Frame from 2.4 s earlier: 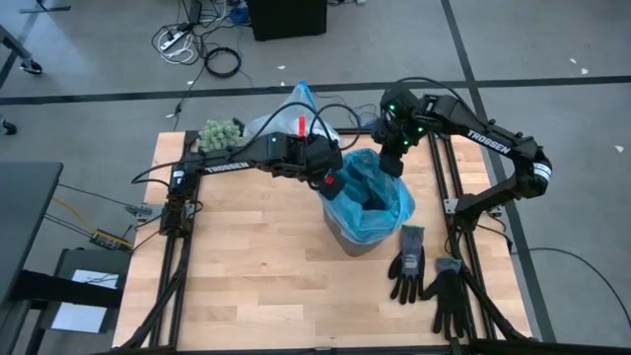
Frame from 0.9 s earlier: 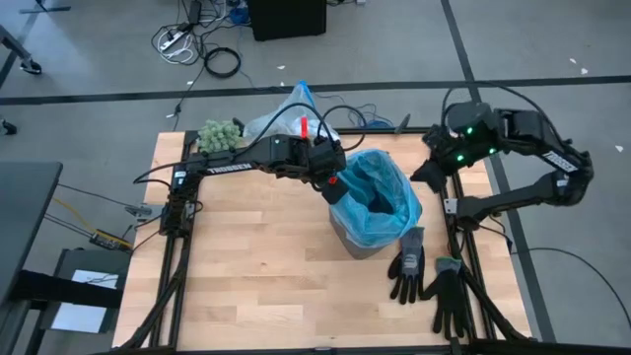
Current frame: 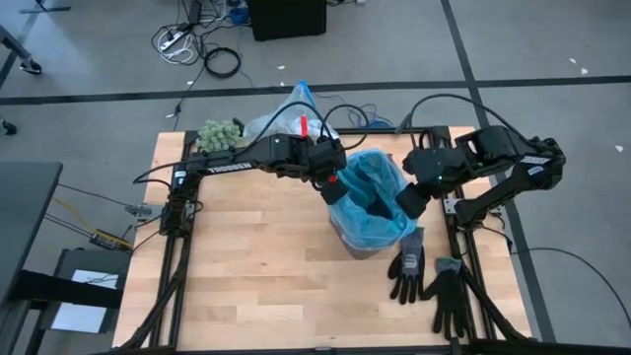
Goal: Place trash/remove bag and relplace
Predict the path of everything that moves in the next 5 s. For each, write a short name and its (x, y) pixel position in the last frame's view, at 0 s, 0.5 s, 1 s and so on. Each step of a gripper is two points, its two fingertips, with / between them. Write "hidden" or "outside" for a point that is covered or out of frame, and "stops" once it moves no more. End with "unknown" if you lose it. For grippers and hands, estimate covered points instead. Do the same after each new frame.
gray trash bin: (370, 207) (370, 207) (370, 207) (371, 206) (372, 206) (370, 207) (362, 207) (349, 210) (344, 211) stops
blue trash bag: (372, 199) (372, 199) (374, 198) (376, 196) (376, 197) (372, 199) (362, 198) (349, 197) (343, 196) stops
robot's left gripper: (330, 170)/(330, 170) (330, 170)/(330, 171) (330, 170)/(330, 171) (334, 166)/(334, 166) (333, 168)/(333, 168) (333, 169)/(333, 170) (328, 158)/(328, 158) (320, 153)/(320, 153) (328, 140)/(329, 141) (335, 131)/(341, 140) (336, 131)/(342, 140)
robot's right gripper: (402, 199)/(408, 194) (406, 201)/(406, 201) (409, 198)/(409, 198) (420, 184)/(420, 184) (429, 200)/(429, 200) (422, 208)/(422, 208) (392, 214)/(392, 214) (387, 213)/(387, 213) (408, 194)/(410, 187) (384, 179)/(387, 168) (379, 180)/(380, 178)

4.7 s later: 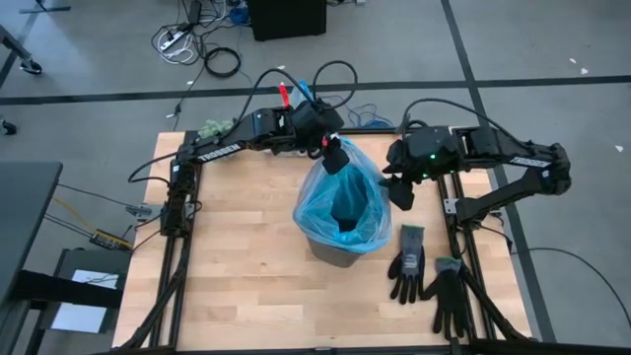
robot's left gripper: (335, 131)/(341, 140) (338, 134)/(342, 142) (332, 144)/(337, 150) (342, 150)/(345, 155) (348, 139)/(357, 156) (308, 132)/(320, 150) (320, 196)/(317, 218) (321, 227)/(316, 246) (316, 226)/(314, 238) (314, 241)/(314, 242) (314, 246)/(314, 247)
robot's right gripper: (379, 183)/(382, 172) (382, 177)/(382, 177) (396, 178)/(396, 178) (407, 160)/(408, 157) (409, 166)/(412, 155) (418, 178)/(421, 167) (409, 230)/(402, 217) (393, 242)/(386, 230) (397, 250)/(392, 240) (377, 253)/(370, 239) (374, 247)/(368, 232)

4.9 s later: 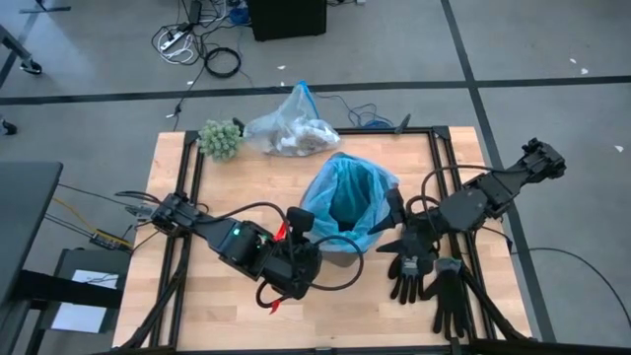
robot's left gripper: (314, 245)/(314, 246) (317, 248)/(316, 249) (322, 257)/(322, 257) (328, 256)/(328, 257) (330, 249)/(330, 250) (329, 255)/(329, 256) (329, 257)/(329, 267) (309, 192)/(316, 200) (323, 160)/(329, 166) (322, 149)/(327, 155) (328, 152)/(332, 159)
robot's right gripper: (376, 249)/(369, 234) (371, 245)/(370, 243) (383, 257)/(383, 257) (383, 248)/(383, 248) (382, 247)/(382, 247) (386, 243)/(385, 240) (403, 232)/(399, 218) (402, 193)/(404, 181) (399, 196)/(400, 186) (386, 196)/(389, 186) (384, 188)/(386, 184)

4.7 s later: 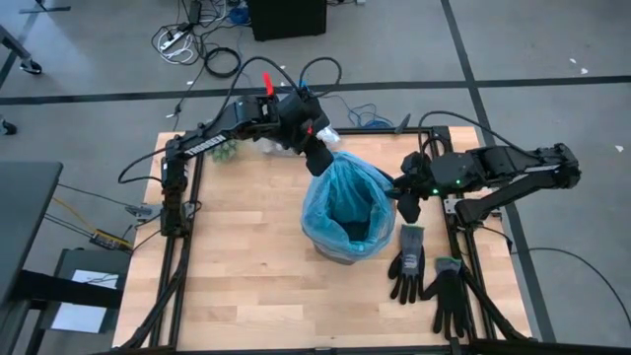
robot's left gripper: (324, 148)/(329, 155) (328, 155)/(331, 162) (335, 150)/(336, 152) (337, 152)/(338, 153) (340, 156)/(341, 157) (340, 158)/(340, 159) (335, 159)/(336, 160) (328, 151)/(329, 152) (306, 162)/(306, 163) (310, 182)/(310, 183) (314, 211)/(314, 212)
robot's right gripper: (383, 194)/(386, 186) (385, 187)/(385, 185) (389, 185)/(389, 185) (400, 175)/(400, 175) (393, 177)/(393, 177) (389, 189)/(389, 189) (385, 196)/(385, 196) (393, 200)/(395, 193) (401, 189)/(405, 177) (417, 188)/(419, 183) (410, 193)/(412, 191)

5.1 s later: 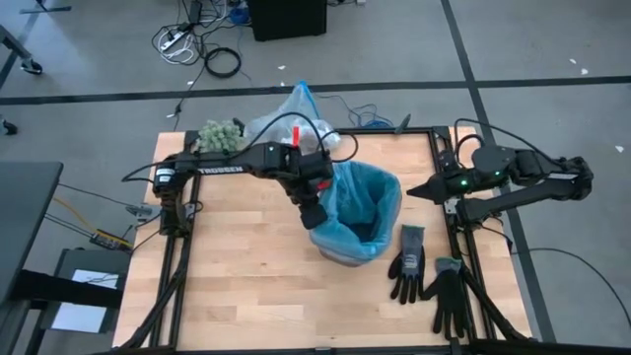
gray trash bin: (355, 213) (358, 214) (346, 207) (336, 186) (331, 172) (335, 167) stops
blue trash bag: (355, 211) (358, 212) (346, 205) (336, 184) (331, 167) (335, 159) stops
robot's left gripper: (316, 212)/(317, 212) (321, 208)/(321, 209) (306, 204)/(307, 205) (297, 186)/(298, 187) (292, 176)/(293, 177) (286, 179)/(287, 180) (299, 158)/(299, 160) (306, 153)/(306, 155) (307, 155)/(308, 156) (302, 142)/(303, 143) (278, 144)/(282, 148)
robot's right gripper: (407, 194)/(408, 193) (393, 216)/(393, 216) (374, 217)/(374, 217) (366, 200)/(366, 200) (363, 202)/(363, 202) (362, 193)/(362, 192) (361, 202)/(361, 193) (344, 205)/(344, 200) (352, 212)/(352, 212) (362, 213)/(361, 205) (372, 172)/(375, 161)

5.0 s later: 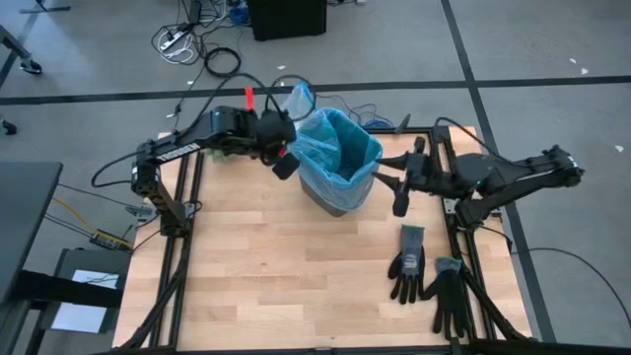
robot's left gripper: (278, 144)/(282, 148) (283, 163)/(287, 171) (279, 160)/(284, 168) (282, 152)/(287, 158) (285, 150)/(290, 155) (296, 156)/(296, 157) (297, 165)/(297, 165) (289, 186)/(290, 188) (285, 178)/(292, 184) (281, 169)/(292, 181) (290, 157)/(302, 168)
robot's right gripper: (372, 172)/(375, 161) (382, 166)/(386, 155) (392, 161)/(395, 152) (391, 162)/(394, 154) (392, 155)/(395, 147) (392, 150)/(395, 143) (392, 151)/(394, 145) (399, 141)/(403, 135) (384, 147)/(388, 141) (385, 136)/(386, 134) (369, 142)/(369, 142)

